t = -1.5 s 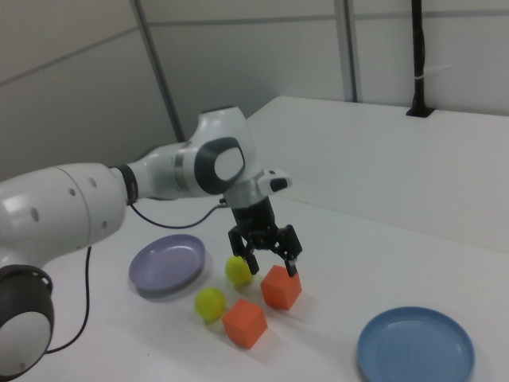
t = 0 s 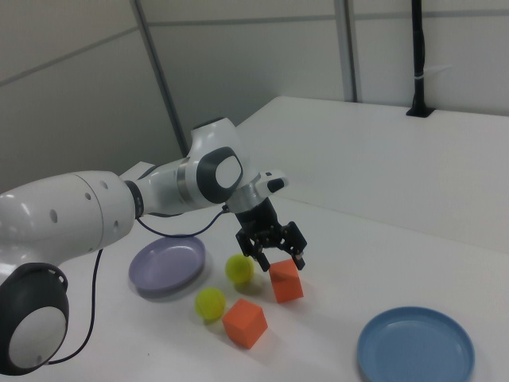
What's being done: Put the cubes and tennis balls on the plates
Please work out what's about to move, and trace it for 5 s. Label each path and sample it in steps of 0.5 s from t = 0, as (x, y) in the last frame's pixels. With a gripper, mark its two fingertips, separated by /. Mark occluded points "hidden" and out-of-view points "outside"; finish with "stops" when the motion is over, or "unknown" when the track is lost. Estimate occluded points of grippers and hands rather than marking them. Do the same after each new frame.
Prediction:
orange cube: (285, 281) (285, 282) (285, 283) (331, 303) (376, 323) (397, 332) stops
orange cube: (245, 323) (245, 323) (245, 323) (245, 323) (245, 323) (245, 323) (245, 323) (245, 323) (246, 323) (246, 324) (288, 332)
gripper: (301, 268)/(269, 269) (298, 273)/(266, 275) (305, 283)/(279, 287) (325, 263)/(303, 264) (412, 334)/(386, 328) (419, 316)/(380, 308) (331, 277)/(296, 276) (266, 294)/(232, 295) (252, 315)/(218, 316) (263, 323)/(230, 325) (274, 313)/(252, 313)

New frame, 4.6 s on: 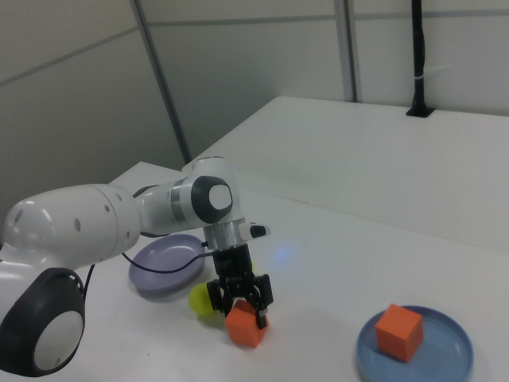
orange cube: (247, 324) (305, 335) (363, 346) (380, 354) (396, 362) (403, 365) stops
yellow tennis ball: (239, 269) (239, 269) (239, 269) (239, 269) (239, 269) (239, 269) (239, 269) (239, 269) (236, 268) (216, 261) (197, 254)
gripper: (263, 328)/(234, 329) (295, 307)/(272, 306) (375, 358)/(349, 348) (410, 359)/(379, 343) (388, 310)/(353, 294) (280, 246)/(249, 245) (255, 252)/(225, 253) (252, 260)/(223, 264) (251, 269)/(229, 273) (231, 249)/(209, 253) (194, 239)/(170, 245)

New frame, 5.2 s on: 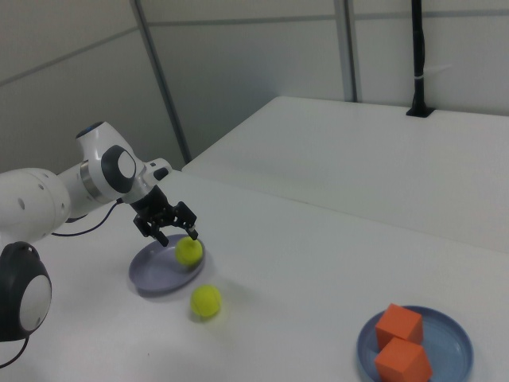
yellow tennis ball: (206, 301) (206, 301) (206, 301) (207, 301) (191, 288) (176, 276) (160, 263) (153, 256) (151, 252) stops
gripper: (196, 237)/(168, 243) (191, 262)/(161, 276) (211, 301)/(178, 314) (232, 296)/(202, 309) (243, 301)/(220, 312) (229, 276)/(209, 286) (178, 256)/(155, 268) (173, 248)/(145, 259) (165, 203)/(135, 206) (211, 196)/(184, 188) (225, 218)/(198, 204)

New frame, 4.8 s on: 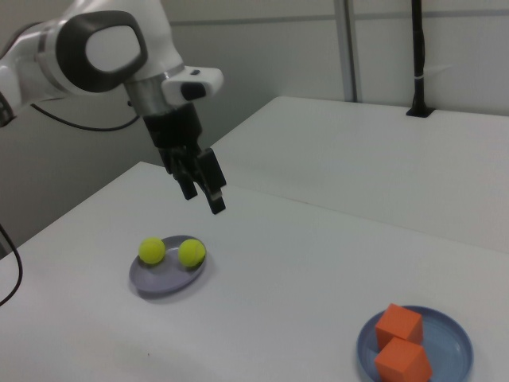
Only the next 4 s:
gripper: (220, 211)/(195, 198) (215, 216)/(188, 203) (207, 215)/(177, 204) (207, 217)/(173, 209) (210, 217)/(173, 210) (209, 215)/(172, 208) (204, 217)/(168, 210) (209, 211)/(172, 200) (209, 208)/(172, 197)

